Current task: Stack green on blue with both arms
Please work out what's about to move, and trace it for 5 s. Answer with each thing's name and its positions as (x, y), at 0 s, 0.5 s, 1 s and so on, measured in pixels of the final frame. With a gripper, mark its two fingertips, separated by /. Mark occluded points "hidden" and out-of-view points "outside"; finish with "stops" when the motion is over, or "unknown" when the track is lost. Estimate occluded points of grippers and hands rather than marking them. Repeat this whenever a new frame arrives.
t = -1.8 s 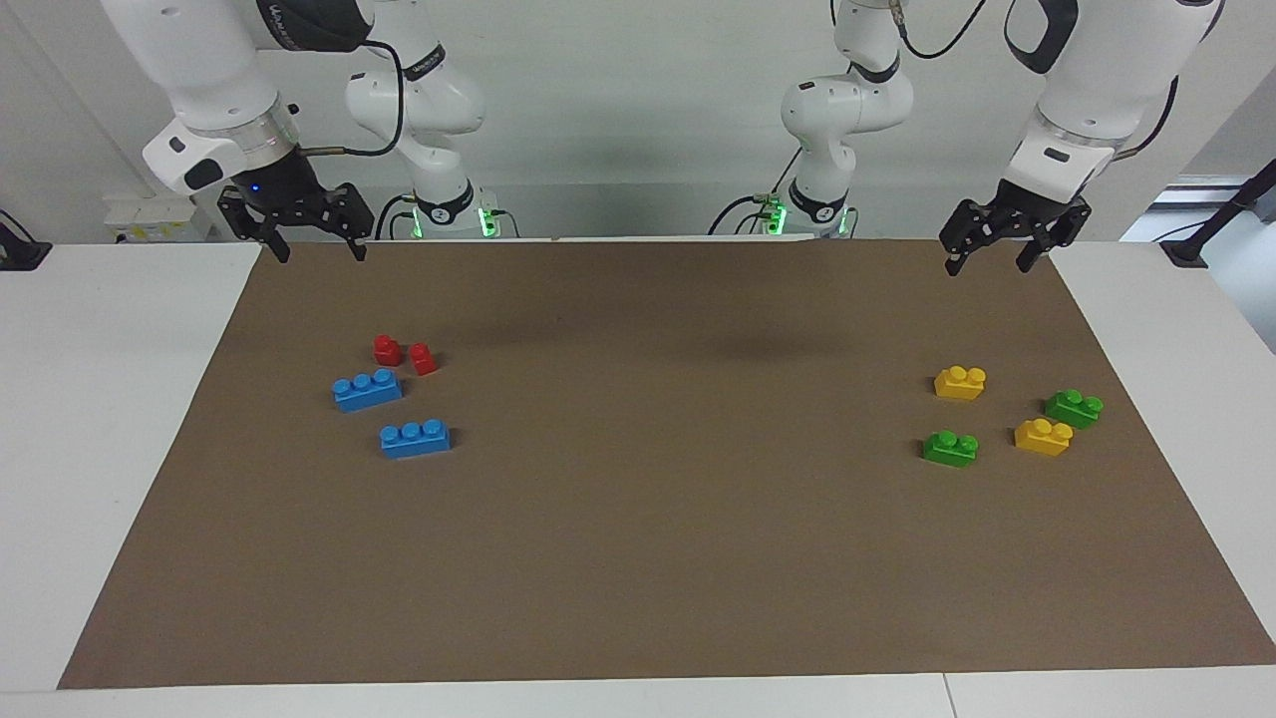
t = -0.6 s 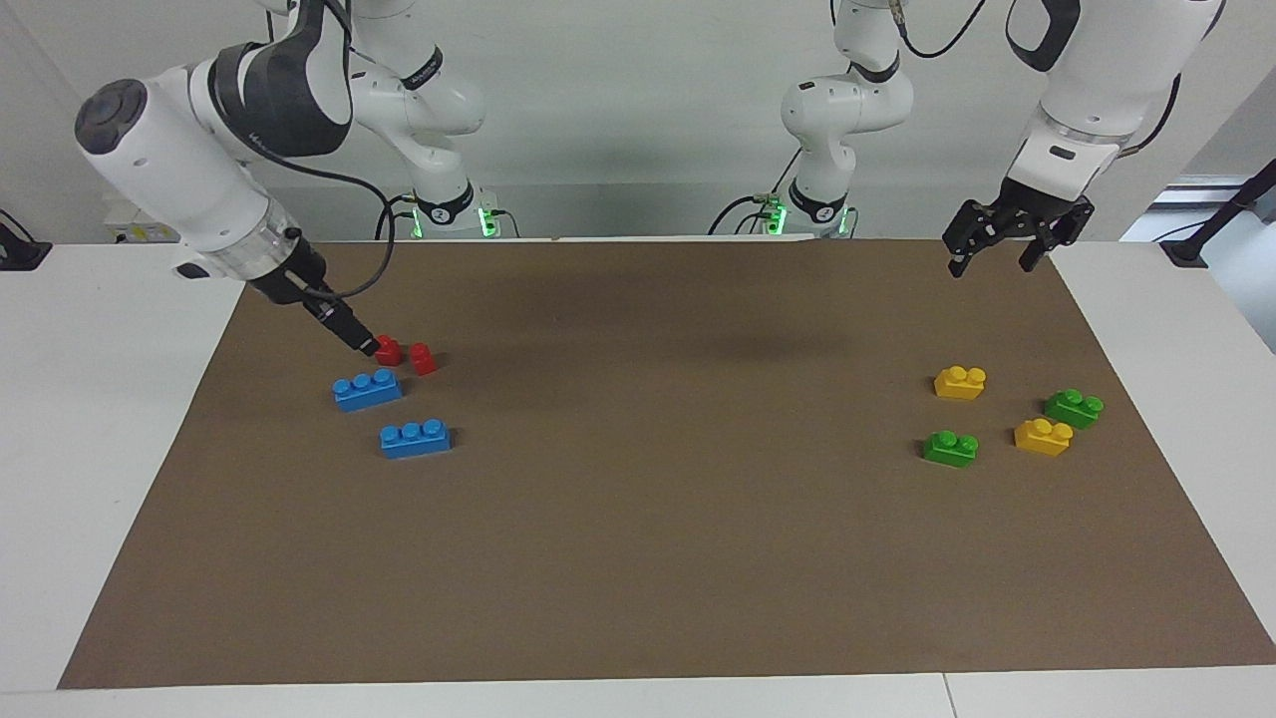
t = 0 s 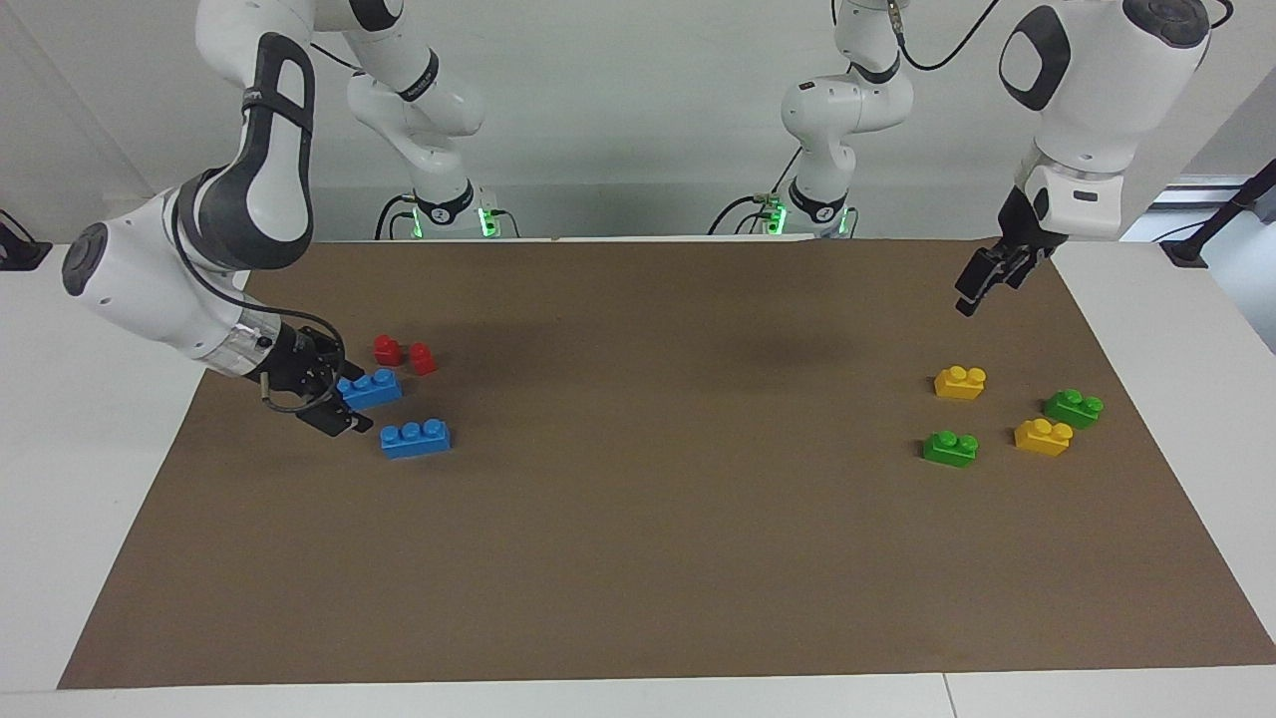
blue toy brick: (415, 439) (415, 439) (415, 439) (415, 439) (415, 439) (415, 437) (476, 424) (589, 402) (678, 385) (684, 391) (684, 398)
green toy brick: (949, 449) (949, 449) (949, 449) (949, 449) (949, 449) (950, 452) (939, 435) (907, 400) (835, 379) (742, 369) (715, 372)
robot's left gripper: (969, 309)/(1013, 283) (988, 380)/(1005, 340) (997, 435)/(996, 389) (995, 472)/(980, 423) (981, 480)/(965, 434) (974, 469)/(969, 451) (975, 459)/(970, 441) (933, 415)/(931, 396) (859, 393)/(855, 374) (759, 383)/(755, 365) (723, 383)/(720, 366)
robot's right gripper: (360, 379)/(369, 426) (360, 408)/(358, 458) (385, 410)/(386, 458) (390, 416)/(392, 463) (397, 422)/(399, 468) (405, 434)/(407, 461) (410, 431)/(412, 449) (587, 402)/(589, 421) (660, 385)/(663, 403) (669, 391)/(671, 407) (672, 398)/(674, 414)

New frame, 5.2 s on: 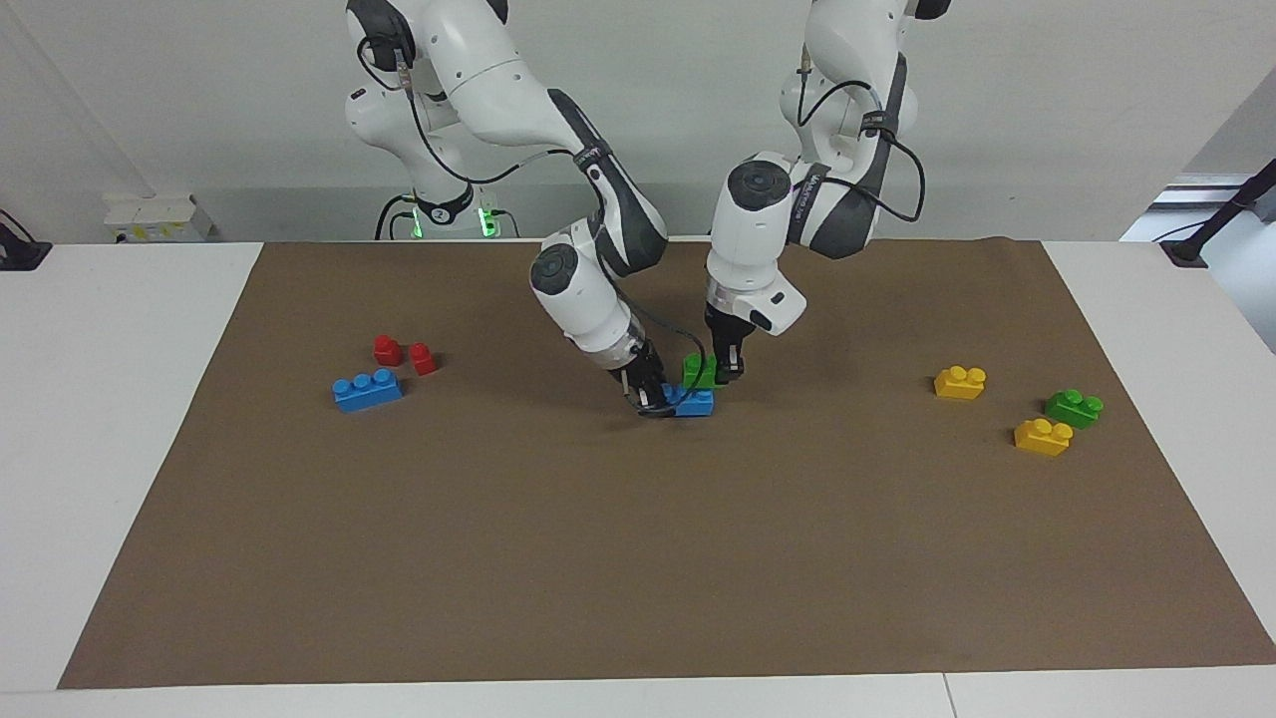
robot's left gripper: (722, 384)/(719, 368) (719, 390)/(716, 374) (717, 392)/(714, 377) (715, 396)/(712, 381) (710, 401)/(707, 386) (718, 408)/(713, 386) (795, 419)/(787, 375) (902, 416)/(904, 371) (942, 393)/(968, 354) (978, 326)/(1032, 304) (967, 264)/(1034, 255)
robot's right gripper: (670, 399)/(672, 415) (669, 399)/(671, 415) (667, 400)/(668, 417) (667, 401)/(668, 417) (667, 401)/(668, 417) (666, 399)/(667, 421) (640, 395)/(640, 440) (521, 387)/(528, 435) (393, 326)/(425, 359) (297, 290)/(363, 295) (272, 294)/(344, 296)

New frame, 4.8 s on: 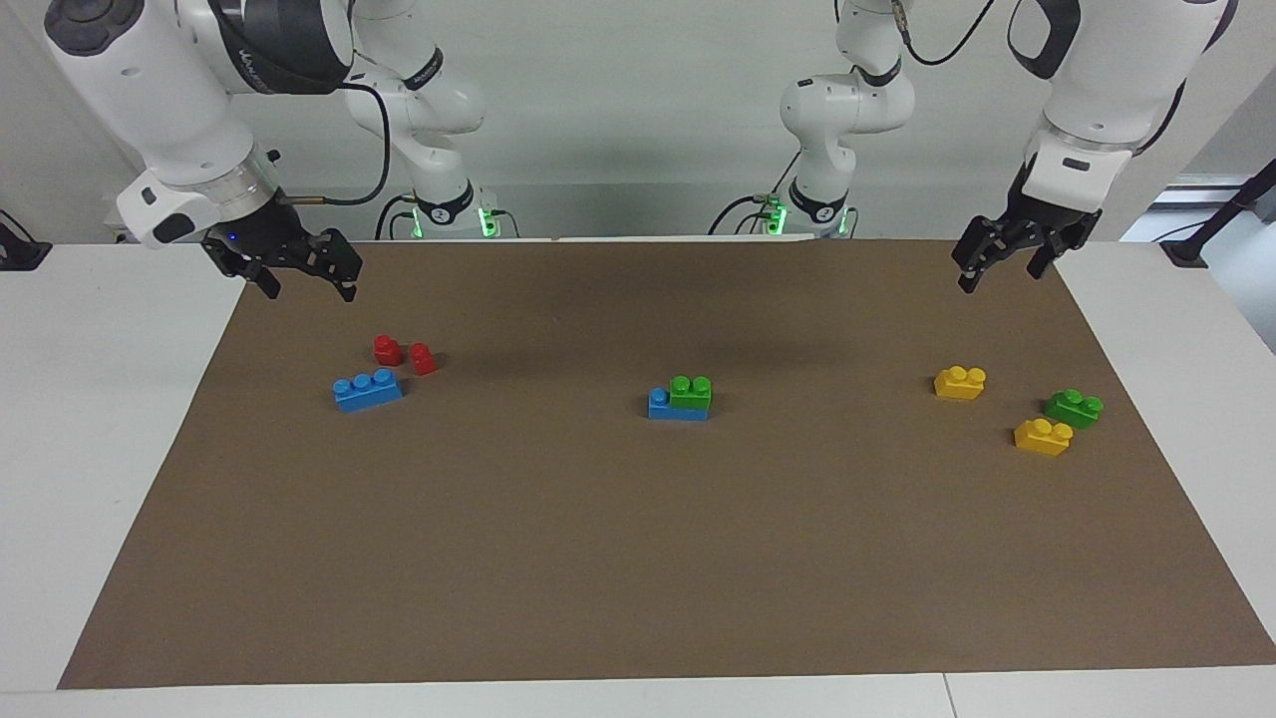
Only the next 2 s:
robot's left gripper: (971, 285)/(1034, 271) (965, 260)/(1033, 254) stops

